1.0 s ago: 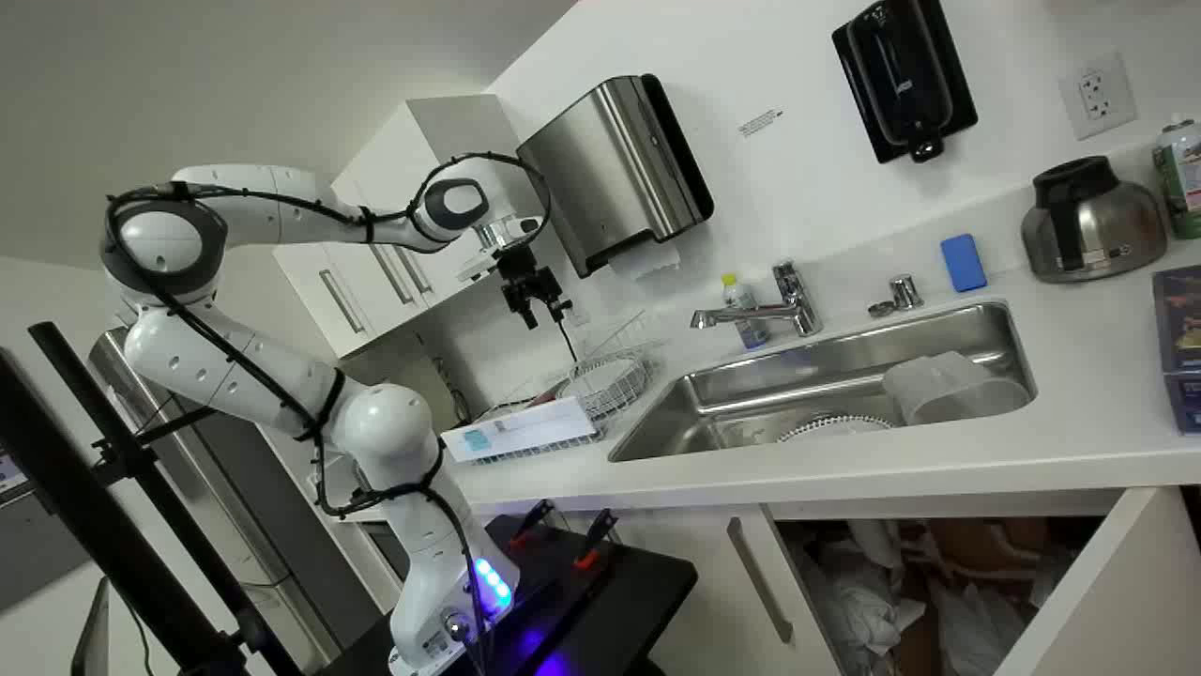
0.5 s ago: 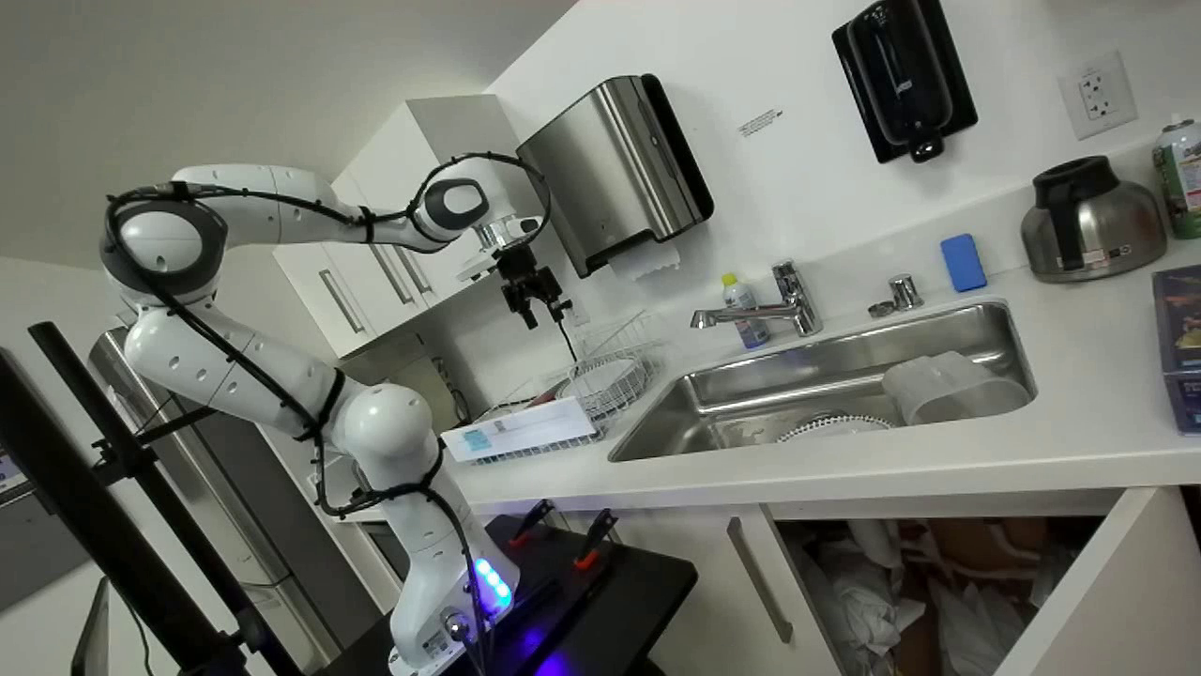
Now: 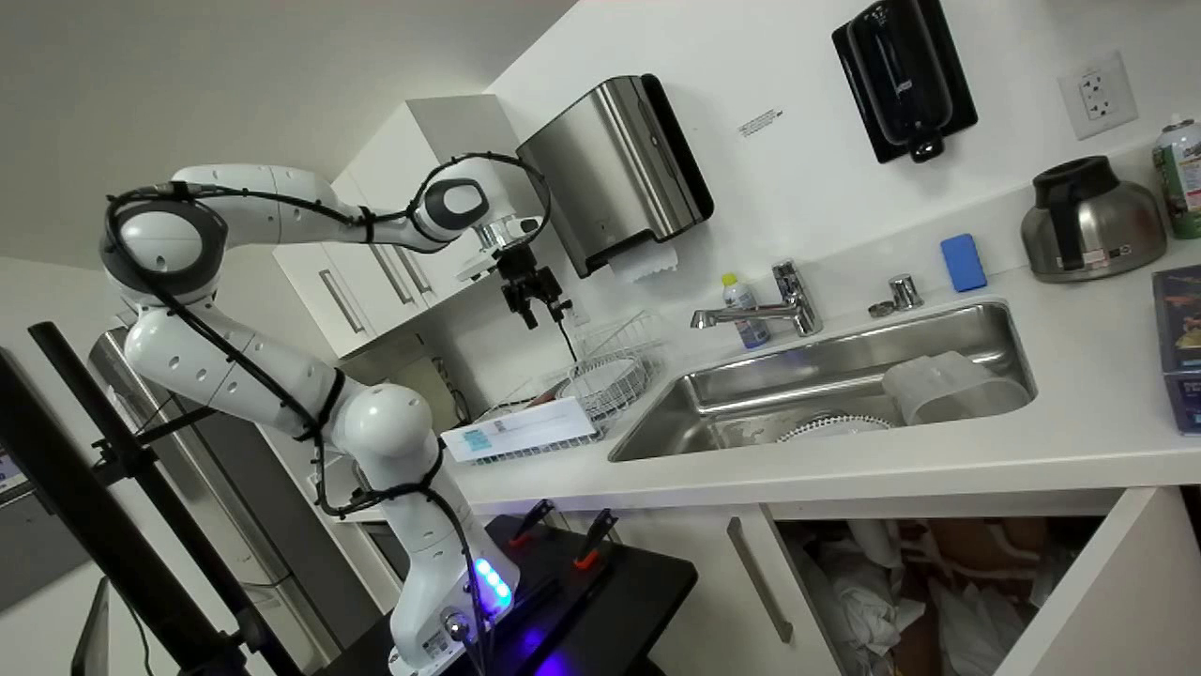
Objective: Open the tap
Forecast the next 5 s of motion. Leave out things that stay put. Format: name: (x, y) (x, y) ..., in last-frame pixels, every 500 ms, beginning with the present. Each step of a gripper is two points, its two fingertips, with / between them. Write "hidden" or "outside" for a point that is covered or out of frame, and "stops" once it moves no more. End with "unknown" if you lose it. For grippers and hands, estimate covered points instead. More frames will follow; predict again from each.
gripper: (560, 319)/(535, 327) (584, 302)/(560, 305) (641, 274)/(617, 267) (640, 275)/(616, 268) (676, 263)/(649, 250) (728, 274)/(698, 254) (743, 280)/(712, 259) (748, 282)/(720, 257) (765, 281)/(738, 254) (777, 281)/(752, 254) (779, 281)/(754, 253)

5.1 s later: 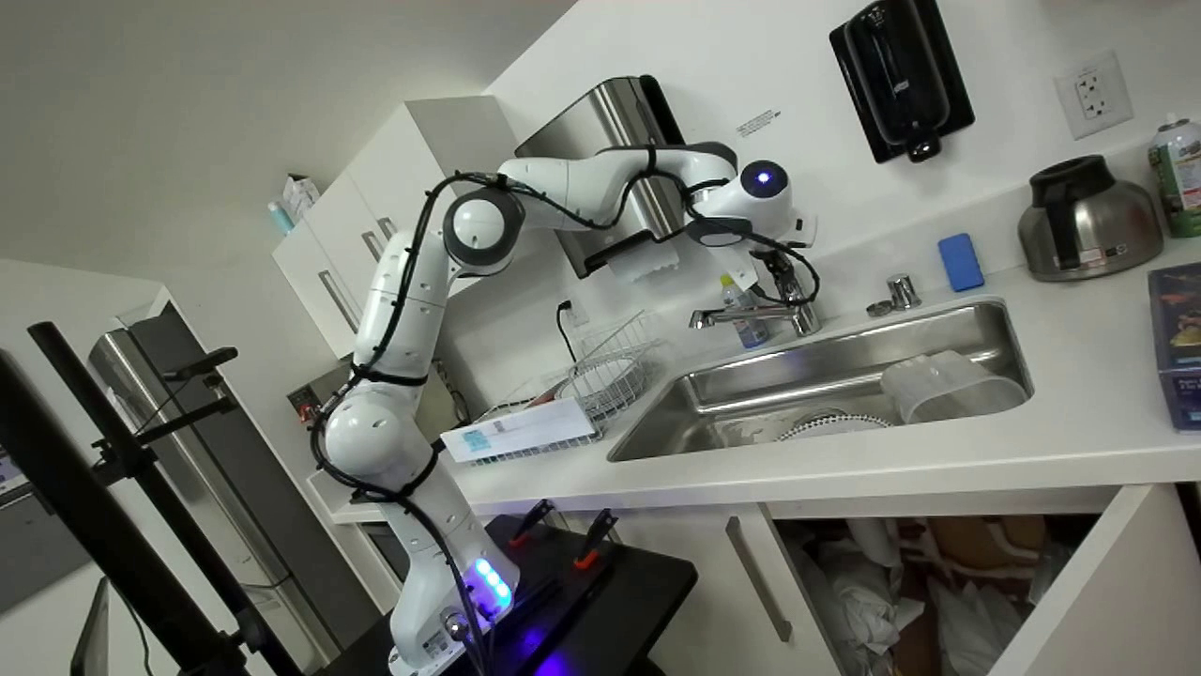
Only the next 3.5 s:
gripper: (780, 281)/(755, 254) (780, 281)/(759, 255) (776, 270)/(768, 260) (773, 259)/(770, 255) (773, 256)/(770, 253) (791, 240)/(775, 228) (787, 228)/(758, 210) (774, 230)/(745, 217)

